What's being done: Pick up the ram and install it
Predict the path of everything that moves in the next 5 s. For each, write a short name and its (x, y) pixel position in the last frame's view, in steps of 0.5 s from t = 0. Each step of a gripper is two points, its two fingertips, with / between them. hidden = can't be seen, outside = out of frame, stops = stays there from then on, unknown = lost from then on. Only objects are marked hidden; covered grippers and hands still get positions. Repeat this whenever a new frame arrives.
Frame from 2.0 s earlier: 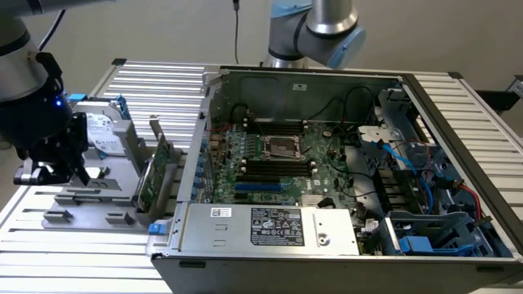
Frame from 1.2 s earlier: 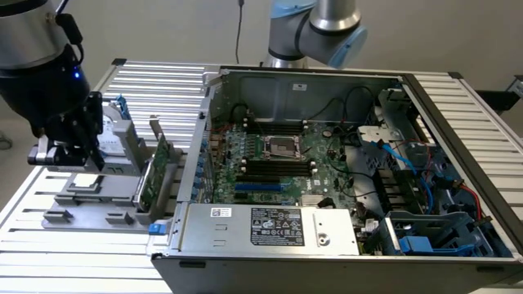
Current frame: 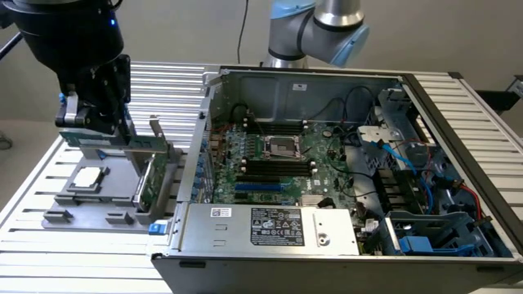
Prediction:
green RAM stick: (114, 140) (122, 128) (132, 117) (145, 108) (162, 104) (179, 102) (196, 100) (213, 100) (229, 100) (246, 101) (262, 101)
gripper: (126, 138)/(125, 140) (135, 123)/(134, 125) (146, 114)/(145, 116) (159, 106)/(158, 107) (174, 102)/(174, 103) (192, 99)/(191, 101) (208, 98)/(208, 100) (225, 98)/(225, 100) (241, 98)/(241, 100) (257, 99)/(257, 100) (271, 99)/(272, 101)

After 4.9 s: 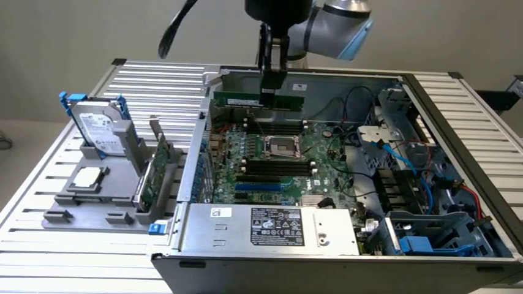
green RAM stick: (259, 101) (273, 101) (281, 102) (284, 104) (285, 104) (286, 104) (287, 105) (288, 106) (289, 106) (290, 107) (290, 111)
gripper: (269, 99)/(269, 101) (282, 99)/(282, 100) (289, 99)/(289, 100) (291, 101)/(292, 102) (291, 101)/(291, 103) (291, 102)/(291, 103) (294, 103)/(295, 104) stops

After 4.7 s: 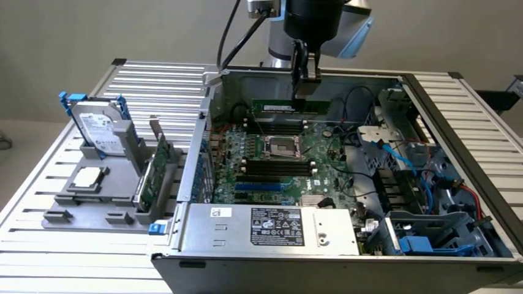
green RAM stick: (291, 107) (290, 113) (288, 119) (287, 125) (285, 131) (284, 135) (284, 138) (284, 139) (284, 140) stops
gripper: (297, 104)/(297, 106) (296, 106)/(296, 107) (294, 114)/(294, 116) (292, 122)/(293, 123) (291, 128)/(291, 129) (290, 132)/(290, 134) (290, 135)/(290, 137) (291, 137)/(291, 138) (289, 138)/(290, 140) stops

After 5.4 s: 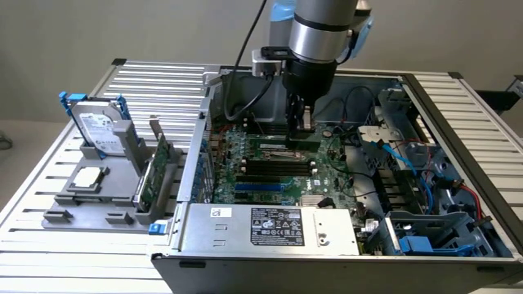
green RAM stick: (284, 145) (284, 149) (283, 152) (282, 156) (281, 158) (280, 160) stops
gripper: (290, 143)/(290, 144) (289, 147)/(290, 148) (289, 150)/(289, 151) (288, 154)/(288, 155) (286, 157)/(286, 158) (282, 160)/(282, 161) stops

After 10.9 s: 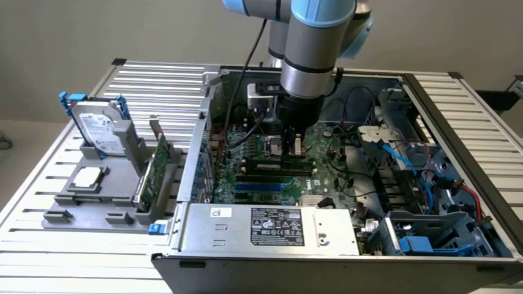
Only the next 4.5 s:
gripper: (285, 163)/(285, 165) (285, 164)/(285, 165) (285, 164)/(285, 165) (284, 164)/(285, 166) (284, 164)/(285, 168) (283, 160)/(285, 171) (282, 155)/(285, 172) (282, 151)/(285, 168) (283, 144)/(287, 161) (284, 144)/(287, 155)

